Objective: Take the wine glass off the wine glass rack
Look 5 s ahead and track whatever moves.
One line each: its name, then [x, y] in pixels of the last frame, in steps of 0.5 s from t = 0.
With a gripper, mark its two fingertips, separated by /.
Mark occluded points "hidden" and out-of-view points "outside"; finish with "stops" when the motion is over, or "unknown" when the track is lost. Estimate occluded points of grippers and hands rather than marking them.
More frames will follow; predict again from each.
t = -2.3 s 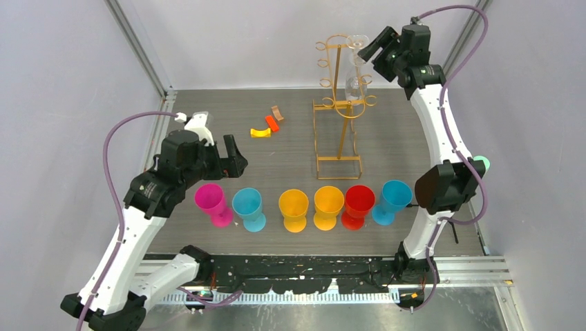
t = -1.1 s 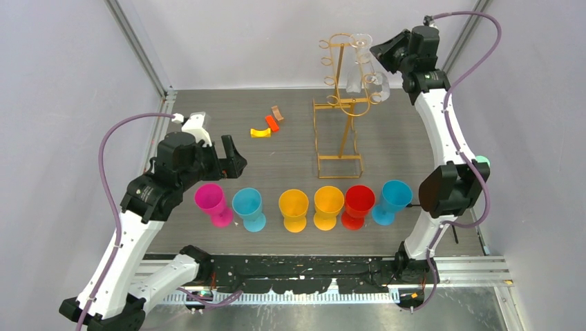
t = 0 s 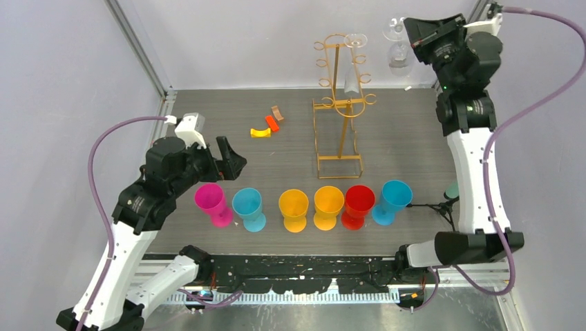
clear round wine glass: [398, 49] [339, 78] [285, 107] [272, 126] [267, 133] [262, 135] [258, 134] [237, 117] [217, 119] stops
robot's left gripper: [217, 160]/[245, 160] [236, 139]/[258, 153] [232, 117]/[253, 143] [260, 108]/[278, 135] [271, 112]/[280, 129] [279, 120]/[280, 123] [273, 119]/[274, 121] [234, 89]/[236, 89] [201, 95]/[202, 93] stops
robot's right gripper: [408, 21]/[409, 23] [364, 26]/[364, 27] [294, 76]/[294, 77] [279, 93]/[279, 95] [273, 100]/[273, 101] [268, 101]/[268, 103] [270, 88]/[268, 105] [290, 96]/[291, 109] [255, 127]/[261, 137] [249, 125]/[252, 131] [243, 122]/[243, 125]

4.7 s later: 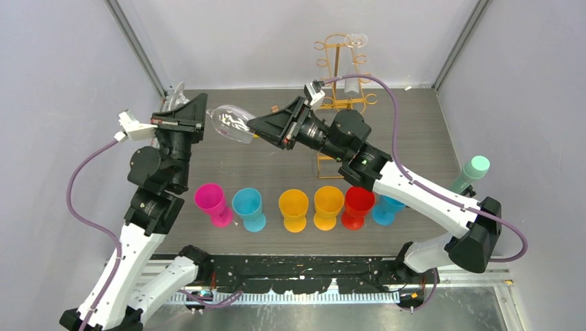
clear round wine glass: [218, 117] [217, 117] [216, 118] [230, 119] [256, 134] [286, 153] [295, 167] [294, 171] stops
robot's left gripper: [202, 95]/[202, 94] [201, 98]/[200, 97] [197, 102]/[197, 99] [203, 119]/[205, 104] [208, 140]/[229, 130] [200, 155]/[226, 148] [199, 157]/[226, 151] [199, 159]/[226, 152] stops
robot's right gripper: [249, 123]/[250, 127] [242, 122]/[243, 124] [239, 121]/[239, 121] [243, 121]/[244, 121] [272, 126]/[273, 126] [289, 156]/[290, 156] [289, 176]/[290, 175] [289, 179]/[290, 178] [287, 178]/[289, 177] [285, 174]/[289, 171] [277, 167]/[290, 156]

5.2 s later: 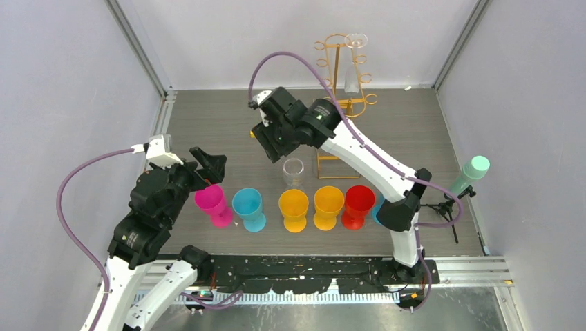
clear champagne flute: [353, 66] [353, 66] [353, 66] [353, 66] [353, 66] [351, 65] [353, 65] [357, 65] [368, 56] [376, 59] [383, 58]
robot's right gripper: [270, 157]/[284, 146] [321, 67]/[344, 66] [363, 30]/[380, 43] [364, 30]/[377, 45] [361, 33]/[369, 44] [363, 37]/[365, 40] [361, 36]/[362, 37] [366, 36]/[367, 38] [378, 25]/[379, 27] [387, 27]/[388, 29] [391, 26]/[392, 28]

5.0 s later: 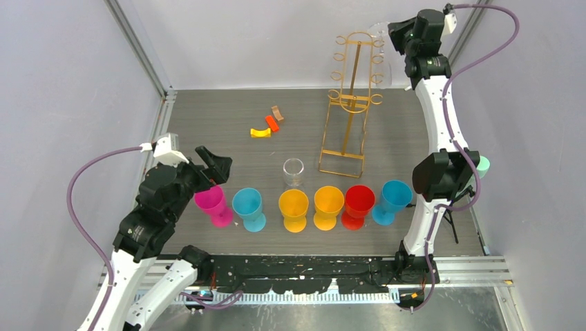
clear champagne flute: [383, 58] [386, 60] [391, 61] [398, 52] [402, 57] [401, 58] [333, 65] [284, 87] [262, 107] [253, 118] [249, 123]
robot's left gripper: [204, 166]/[230, 158] [203, 166]/[229, 158] [203, 166]/[229, 158] [204, 166]/[230, 158] [209, 162]/[235, 156] [213, 148]/[238, 144] [210, 130]/[237, 128] [219, 102]/[248, 120] [248, 99]/[271, 123] [256, 101]/[268, 112] [261, 107]/[262, 108]
robot's right gripper: [391, 26]/[392, 28] [393, 29]/[393, 30] [393, 31]/[394, 32] [408, 18]/[409, 19] [416, 24]/[416, 26] [430, 29]/[430, 31] [365, 24]/[365, 26] [294, 52]/[294, 53] [272, 71]/[272, 73] [260, 83]/[260, 85] [254, 90]/[254, 92]

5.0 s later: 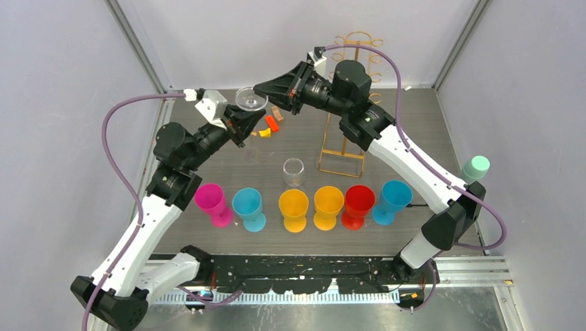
clear champagne flute: [252, 123] [223, 117] [206, 126] [202, 131] [203, 131] [205, 129] [234, 129] [255, 147] [259, 170] stops
robot's left gripper: [261, 107]/[263, 108] [224, 96]/[226, 96] [185, 102]/[186, 101] [181, 112]/[181, 111] [185, 112]/[185, 111] [184, 126]/[183, 113] [187, 152]/[205, 136] [157, 169]/[186, 155] [157, 172]/[186, 159] stops
robot's right gripper: [254, 90]/[255, 92] [263, 93]/[270, 108] [251, 134]/[260, 143] [243, 136]/[246, 140] [236, 139]/[237, 141] [235, 135]/[236, 136] [248, 121]/[249, 121] [260, 159]/[261, 158] [263, 178]/[265, 177] [259, 180]/[261, 178] [246, 173]/[256, 164]

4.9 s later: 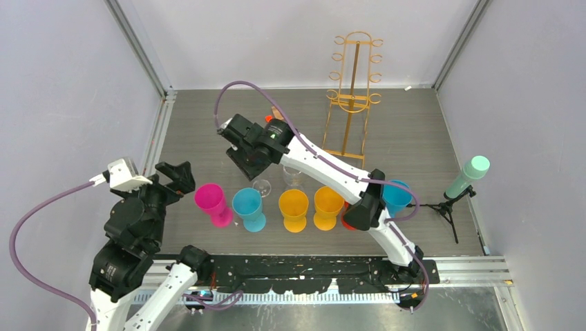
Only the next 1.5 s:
robot's left gripper: [157, 173]/[187, 161] [171, 168]/[201, 160] [165, 176]/[195, 171] [143, 181]/[176, 177]
robot's right gripper: [249, 176]/[257, 170] [242, 165]/[255, 155] [304, 137]/[325, 126] [406, 126]/[441, 120]

